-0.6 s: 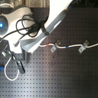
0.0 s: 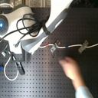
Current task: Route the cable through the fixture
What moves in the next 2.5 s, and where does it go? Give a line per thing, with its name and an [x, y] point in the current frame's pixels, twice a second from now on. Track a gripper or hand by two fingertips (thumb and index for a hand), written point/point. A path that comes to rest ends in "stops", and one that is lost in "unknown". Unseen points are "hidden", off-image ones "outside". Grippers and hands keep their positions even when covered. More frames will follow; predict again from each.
white cable: [37, 46] [38, 48] [38, 49] [38, 50] stops
human hand: [66, 58]/[60, 59] [89, 70]/[78, 64] [94, 73]/[83, 68] [95, 73]/[84, 69] stops
robot's right gripper: [24, 37]/[24, 36] [27, 38]/[27, 37] [30, 40]/[30, 39] [27, 42]/[27, 41] [27, 41]/[27, 40] [26, 41]/[26, 40]

